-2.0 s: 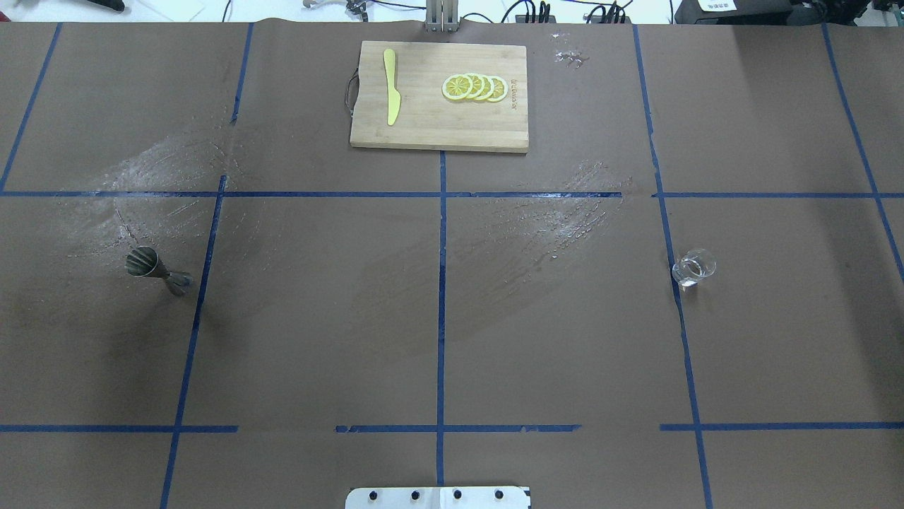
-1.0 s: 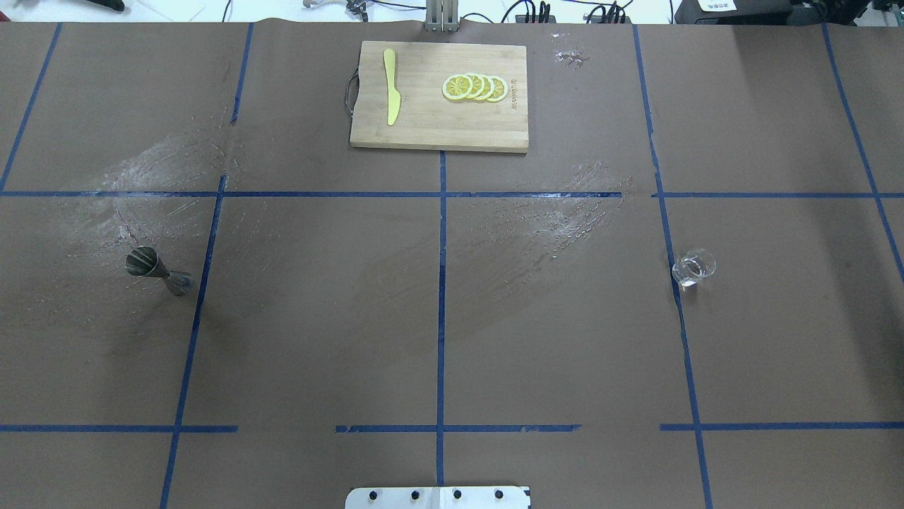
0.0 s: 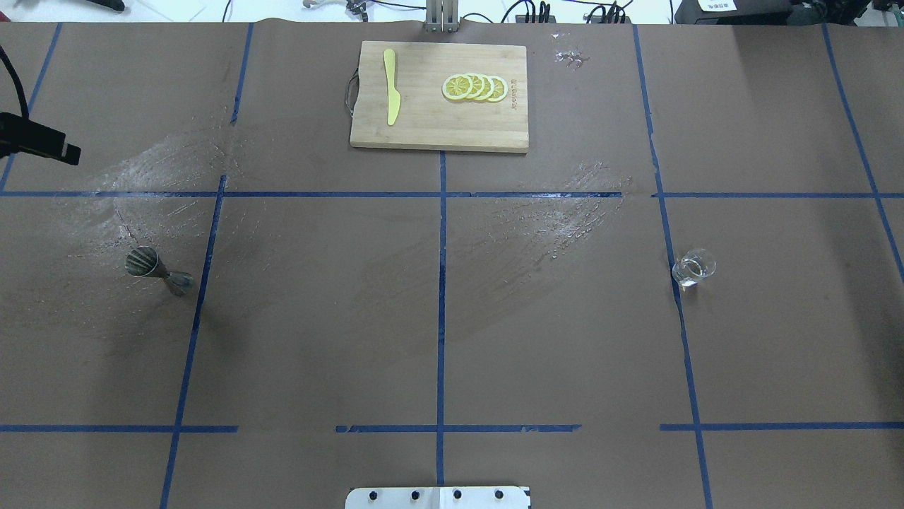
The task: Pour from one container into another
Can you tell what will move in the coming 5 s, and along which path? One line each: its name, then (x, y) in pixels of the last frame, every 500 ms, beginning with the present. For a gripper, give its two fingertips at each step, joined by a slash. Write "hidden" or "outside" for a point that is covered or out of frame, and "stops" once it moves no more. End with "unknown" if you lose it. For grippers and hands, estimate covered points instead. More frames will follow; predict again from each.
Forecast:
robot's left gripper: (18, 156)/(80, 164) (64, 241)/(129, 244) (98, 306)/(162, 306) (122, 346)/(182, 340) (116, 329)/(176, 323) (131, 318)/(189, 312) (145, 311)/(202, 306) (139, 299)/(196, 294) (132, 283)/(189, 277) (136, 275)/(191, 268) (149, 271)/(201, 263)
robot's right gripper: outside outside outside outside (869, 223)/outside (811, 247)/(879, 250) (767, 277)/(832, 279) (758, 292)/(823, 292) (756, 300)/(819, 299) (756, 301)/(820, 300) (755, 309)/(818, 307)

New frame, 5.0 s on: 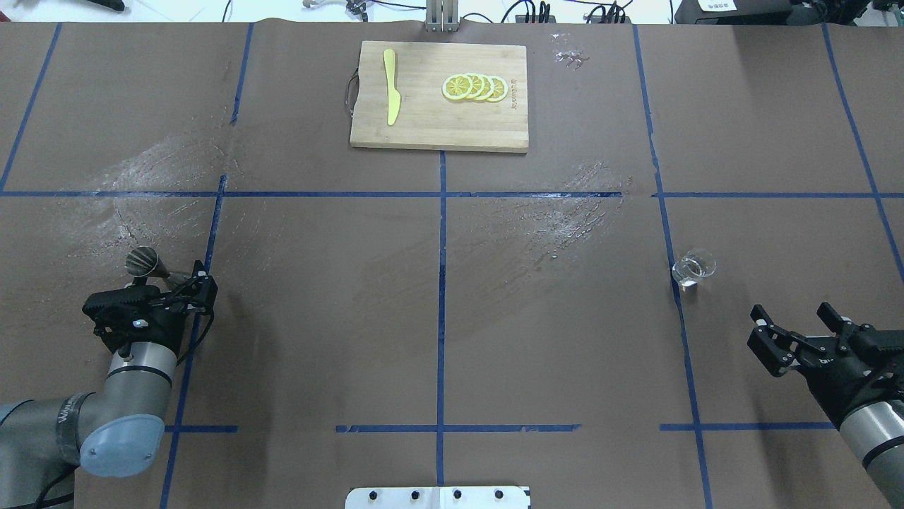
steel double jigger: (158, 270) (158, 270) (158, 270) (155, 263) (153, 251) (157, 246) (157, 242) (156, 235) stops
robot's left gripper: (149, 271)/(201, 263) (152, 265)/(195, 258) (148, 261)/(182, 255) (160, 255)/(172, 253) (161, 244)/(174, 242) (168, 238)/(180, 236) (168, 235)/(181, 233) (166, 228)/(178, 226) stops
robot's right gripper: (755, 308)/(818, 306) (751, 311)/(813, 309) (749, 313)/(811, 310) (748, 315)/(810, 312) (744, 318)/(804, 315) (715, 323)/(771, 320) (703, 303)/(760, 302) (686, 280)/(741, 281) (676, 271)/(730, 273) (672, 265)/(725, 268) (668, 261)/(721, 263)

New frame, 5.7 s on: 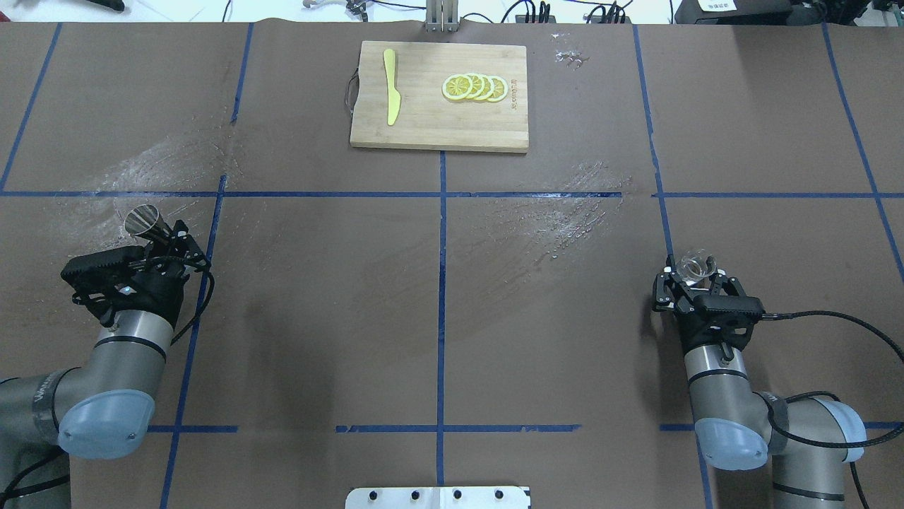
steel double jigger: (160, 233) (170, 230) (199, 227) (273, 226) (337, 226) (378, 229) (419, 231) (451, 232) (469, 229) (482, 227) (488, 228)
small clear glass beaker: (692, 269) (684, 257) (673, 245) (653, 231) (618, 216) (597, 207) (576, 197) (553, 183) (546, 183) (541, 185) (535, 185)
robot's left gripper: (170, 226)/(183, 223) (174, 225)/(186, 222) (206, 217)/(218, 215) (289, 224)/(301, 224) (344, 223)/(356, 226) (392, 224)/(403, 230) (431, 232)/(442, 237) (454, 234)/(465, 240) (468, 229)/(478, 235) (485, 226)/(496, 232) (493, 229)/(504, 235)
robot's right gripper: (669, 256)/(708, 258) (664, 247)/(692, 245) (649, 235)/(678, 231) (632, 226)/(662, 218) (597, 213)/(625, 202) (573, 207)/(599, 190) (554, 202)/(580, 184) (534, 188)/(561, 168) (532, 189)/(559, 167) (526, 196)/(553, 174) (518, 195)/(544, 172)

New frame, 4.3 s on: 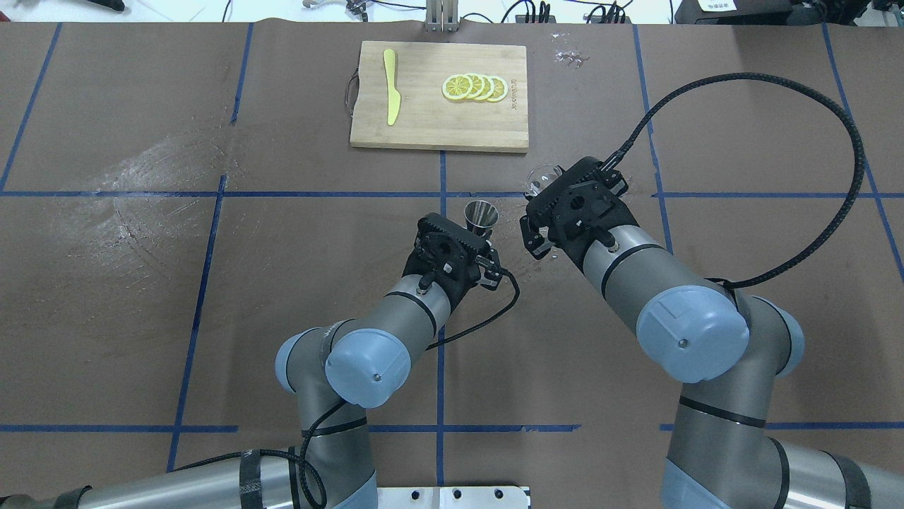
steel double jigger: (479, 226) (485, 227) (491, 228) (495, 229) (496, 227) (496, 224) stops
small clear glass beaker: (544, 185) (538, 185) (532, 185) (528, 185) (528, 185) (527, 186) (526, 187) (523, 187) (521, 187) (524, 184) (527, 182)
robot's left gripper: (478, 226)/(488, 232) (490, 228)/(500, 234) (497, 229)/(508, 236) (499, 229)/(509, 236) (498, 227)/(508, 234) (498, 222)/(508, 230) stops
robot's right gripper: (529, 193)/(556, 171) (523, 196)/(550, 174) (514, 194)/(540, 171) (516, 192)/(540, 166) (519, 188)/(541, 161) (519, 191)/(540, 164) (519, 191)/(539, 162) (520, 193)/(538, 163) (518, 194)/(533, 164) (523, 187)/(535, 156) (526, 183)/(537, 152)

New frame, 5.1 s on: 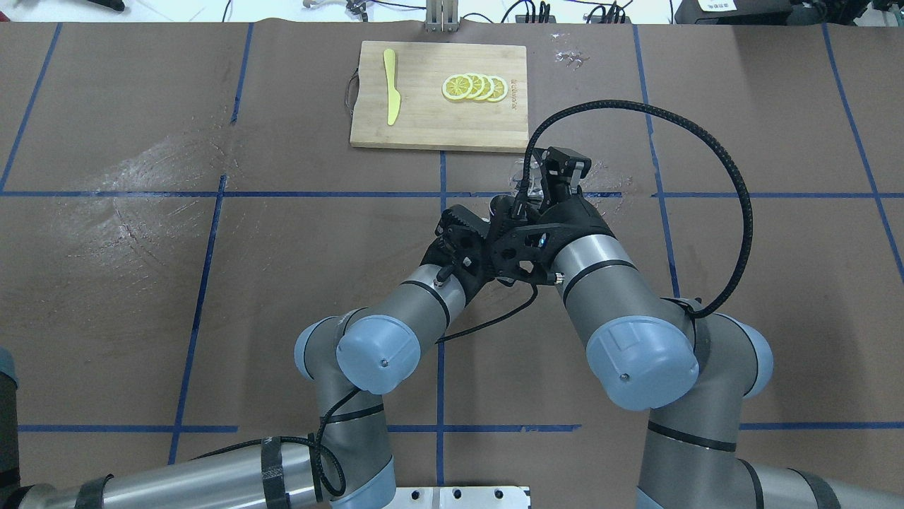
steel double jigger: (499, 219) (499, 219) (499, 219) (499, 219) (498, 215) (489, 208) (456, 200) (404, 193) (313, 184) (215, 183) (116, 181)
small clear glass beaker: (528, 181) (529, 176) (531, 173) (530, 167) (532, 157) (556, 140) (624, 132) (686, 150) (748, 179) (752, 185) (757, 192)
robot's left gripper: (501, 218)/(512, 226) (501, 219)/(511, 226) (501, 219)/(511, 226) (502, 218)/(512, 225) (504, 214)/(514, 222) (498, 205)/(509, 212) (465, 199)/(475, 205) (393, 190)/(404, 195) (292, 172)/(303, 175) (198, 162)/(210, 164) (113, 174)/(125, 173)
robot's right gripper: (525, 182)/(537, 151) (527, 176)/(538, 144) (528, 174)/(538, 142) (524, 172)/(540, 142) (523, 168)/(545, 139) (540, 144)/(570, 119) (613, 136)/(648, 119) (688, 164)/(725, 155) (741, 178)/(778, 176) (741, 184)/(776, 186) (731, 190)/(762, 193)

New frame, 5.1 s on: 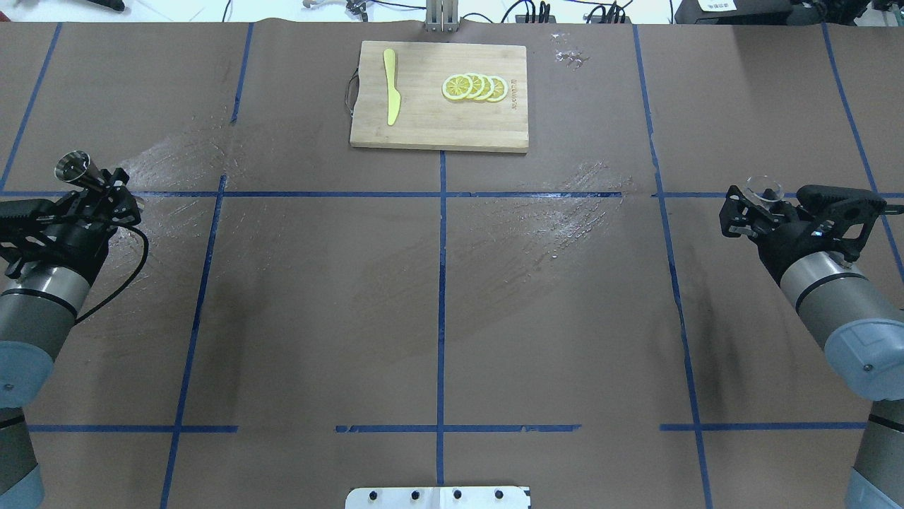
steel double jigger: (95, 181) (117, 210) (139, 239) (155, 256) (161, 260) (165, 263) stops
small clear glass beaker: (759, 194) (745, 205) (732, 217) (724, 226) (718, 230) (714, 232) (713, 236) stops
robot's left gripper: (108, 181)/(120, 180) (125, 221)/(137, 219) (141, 233)/(154, 232) (160, 240)/(172, 239) (169, 246)/(181, 245) (170, 249)/(182, 248) (166, 250)/(186, 248) (163, 251)/(190, 249) (150, 264)/(204, 260) (149, 271)/(203, 268) (150, 284)/(204, 283)
robot's right gripper: (729, 192)/(759, 195) (710, 208)/(740, 211) (700, 214)/(730, 217) (698, 217)/(727, 220) (694, 223)/(723, 225) (691, 225)/(721, 227) (688, 229)/(718, 230) stops

